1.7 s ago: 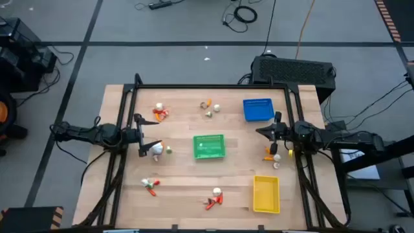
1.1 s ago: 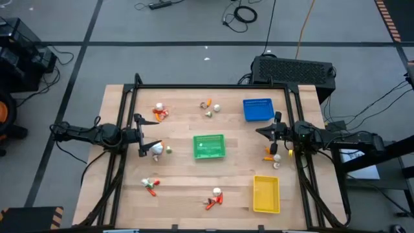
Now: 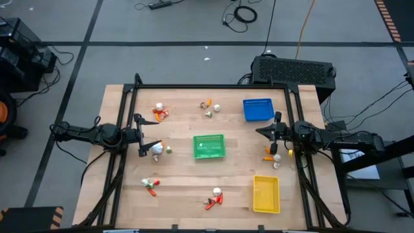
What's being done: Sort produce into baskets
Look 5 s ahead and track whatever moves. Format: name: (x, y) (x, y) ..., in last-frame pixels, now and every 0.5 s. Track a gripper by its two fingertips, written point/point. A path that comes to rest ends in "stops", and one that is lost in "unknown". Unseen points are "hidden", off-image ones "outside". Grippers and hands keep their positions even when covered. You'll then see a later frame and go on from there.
robot's left gripper: (160, 124)/(162, 141) (160, 124)/(162, 141) (160, 124)/(162, 141) (160, 124)/(162, 141) (159, 127)/(158, 144) (156, 124)/(154, 142) (163, 112)/(167, 128) (171, 126)/(171, 142) (176, 121)/(178, 137) (179, 121)/(181, 137) (179, 121)/(182, 136)
robot's right gripper: (255, 130)/(255, 130) (255, 130)/(255, 130) (255, 130)/(255, 130) (255, 130)/(255, 130) (257, 125)/(257, 125) (256, 122)/(256, 122) (237, 115)/(237, 115) (229, 127)/(229, 124) (255, 145)/(259, 141) (264, 149)/(269, 144) (265, 152)/(269, 147)

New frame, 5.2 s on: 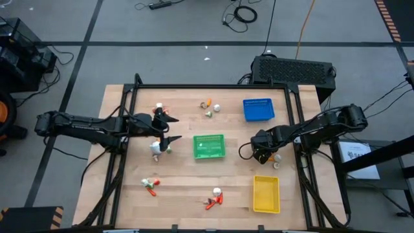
red toy mushroom: (216, 199) (216, 199) (216, 199) (216, 199) (216, 199) (216, 199) (216, 199) (216, 199) (216, 199) (212, 197) (206, 194)
robot's right gripper: (265, 152)/(269, 148) (265, 150)/(266, 150) (239, 145)/(239, 144) (210, 142)/(210, 141) (207, 145)/(207, 141) (204, 146)/(205, 141) (208, 172)/(207, 167) (219, 197)/(216, 192) (225, 205)/(221, 201) (222, 204)/(218, 200) (219, 200)/(216, 195)

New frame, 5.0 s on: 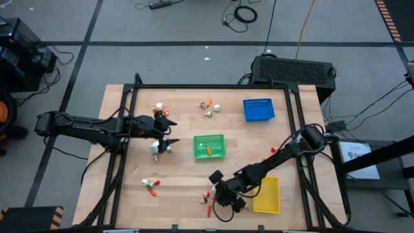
red-orange toy carrot: hidden hidden (217, 196) (217, 196) (214, 197) (205, 163) (206, 145) (209, 143) stops
robot's left gripper: (177, 125)/(180, 140) (177, 125)/(180, 140) (177, 125)/(179, 140) (177, 125)/(179, 140) (177, 124)/(179, 140) (177, 125)/(179, 140) (176, 112)/(182, 126) (176, 113)/(182, 127) (167, 111)/(173, 125) stops
robot's right gripper: (219, 200)/(216, 195) (218, 198)/(215, 193) (219, 197)/(217, 192) (220, 197)/(219, 192) (217, 196)/(216, 195) (206, 161)/(206, 161) (207, 144)/(207, 144) (211, 144)/(211, 142) (209, 146)/(210, 141) (196, 149)/(196, 144) (204, 114)/(206, 110)

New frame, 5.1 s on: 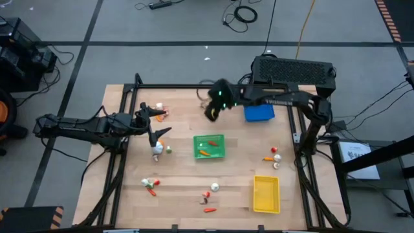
robot's right gripper: (207, 106)/(210, 103) (207, 93)/(210, 92) (206, 100)/(210, 99) (207, 102)/(211, 101) (206, 103)/(210, 103) (206, 104)/(210, 102) (198, 104)/(202, 102) (198, 108)/(202, 106) (199, 103)/(203, 101) (201, 106)/(204, 104) (199, 111)/(203, 109)

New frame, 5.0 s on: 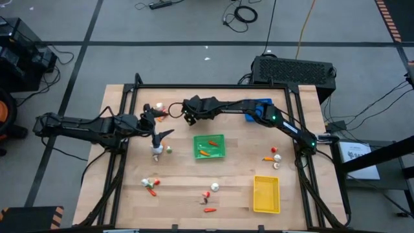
robot's left gripper: (169, 114)/(174, 130) (171, 114)/(175, 130) (172, 115)/(176, 131) (160, 110)/(168, 124) (161, 108)/(169, 122) (162, 108)/(170, 121) (163, 106)/(171, 121) (167, 105)/(175, 117) (188, 91)/(192, 104) (201, 94)/(202, 106) (201, 98)/(200, 110)
robot's right gripper: (199, 111)/(203, 109) (201, 111)/(204, 110) (203, 108)/(206, 106) (206, 106)/(207, 106) (200, 103)/(200, 103) (200, 100)/(203, 98) (201, 104)/(207, 100) (220, 115)/(225, 110) (235, 118)/(240, 113) (234, 121)/(239, 116) (234, 120)/(238, 116)

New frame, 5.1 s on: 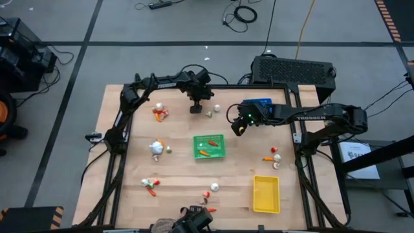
orange toy carrot: hidden hidden hidden hidden hidden hidden (198, 113) (200, 117) (203, 118) stops
robot's left gripper: (201, 99)/(200, 111) (199, 103)/(197, 111) (198, 105)/(198, 107) (201, 102)/(201, 102) (211, 101)/(211, 101) (210, 105)/(210, 105) (201, 111)/(201, 111) (203, 112)/(203, 112) (206, 114)/(206, 114) stops
robot's right gripper: (234, 119)/(238, 115) (233, 117)/(237, 112) (233, 117)/(237, 112) (233, 117)/(237, 112) (230, 118)/(234, 114) (211, 128)/(212, 121) (204, 122)/(206, 115) (204, 123)/(205, 114) (203, 122)/(204, 113) (203, 120)/(204, 113) (203, 118)/(204, 116)

